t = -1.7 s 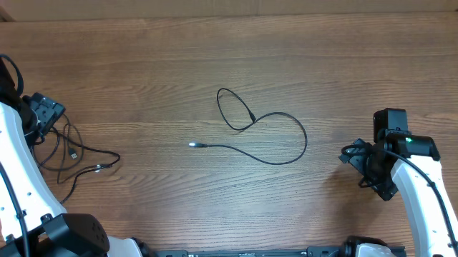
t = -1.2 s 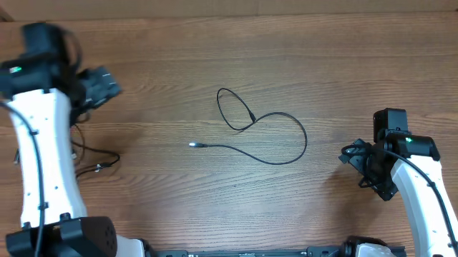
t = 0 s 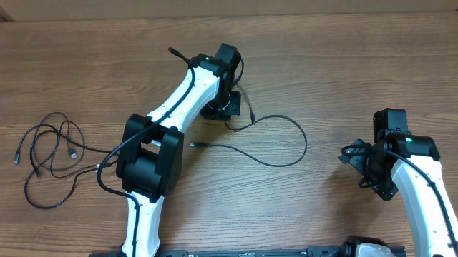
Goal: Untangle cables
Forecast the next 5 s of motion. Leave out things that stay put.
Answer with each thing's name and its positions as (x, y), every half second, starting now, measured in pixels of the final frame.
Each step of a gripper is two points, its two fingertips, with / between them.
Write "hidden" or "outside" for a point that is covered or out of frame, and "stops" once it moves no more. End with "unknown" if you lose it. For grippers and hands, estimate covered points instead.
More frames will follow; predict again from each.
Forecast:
black USB cable: (259, 131) (173, 108) (128, 110) (121, 131) (114, 152) stops
robot's left gripper: (226, 118)/(226, 118) (124, 62)/(124, 62) (32, 88)/(33, 88) (40, 100)/(52, 89) (90, 99)/(123, 80) (164, 113)/(197, 116) (179, 135)/(208, 142) (181, 140)/(205, 145) (184, 148)/(210, 155) (183, 137)/(215, 145) (182, 141)/(209, 149)

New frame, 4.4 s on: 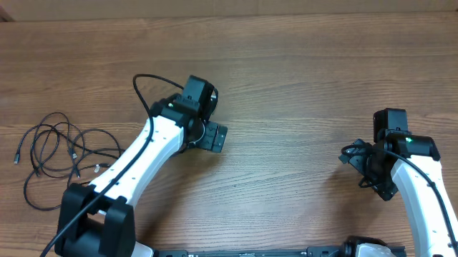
black USB cable: (113, 155) (113, 155) (113, 155) (114, 156) (115, 157) (117, 158) (105, 148) (93, 158) (97, 164) stops
robot's left gripper: (186, 134)/(218, 142) (180, 140)/(210, 148) (182, 143)/(206, 150) (186, 144)/(202, 149) (189, 148)/(197, 150) (191, 150)/(192, 150) (145, 99)/(145, 99) (30, 140)/(53, 113) (59, 125)/(85, 95) (140, 91)/(174, 84) (151, 124)/(188, 119)
robot's right gripper: (349, 166)/(381, 191) (349, 166)/(381, 190) (349, 165)/(381, 190) (349, 165)/(381, 190) (349, 166)/(380, 190) (349, 166)/(380, 190) (349, 166)/(381, 191) (349, 166)/(381, 190) (349, 166)/(381, 190) (320, 150)/(350, 166) (312, 141)/(346, 147)

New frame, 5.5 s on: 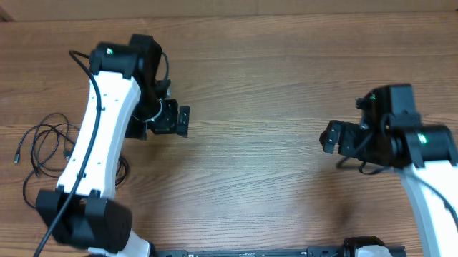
robot's left gripper: (149, 138)/(187, 136) (142, 134)/(183, 135) (134, 154)/(176, 155) stops
robot's right gripper: (325, 145)/(364, 150) (344, 162)/(387, 166) (344, 162)/(387, 166) (345, 162)/(388, 167) (353, 148)/(398, 153) (353, 143)/(398, 144) (343, 139)/(386, 132) (331, 141)/(370, 137) (325, 146)/(363, 143) stops

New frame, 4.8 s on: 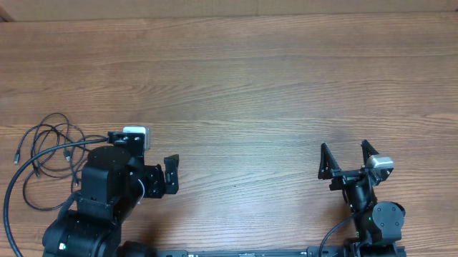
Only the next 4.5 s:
robot's left gripper: (135, 155)/(176, 156) (135, 155)/(176, 156) (128, 150)/(169, 150) (123, 144)/(162, 144) (127, 139)/(168, 144) (138, 149)/(175, 153) stops

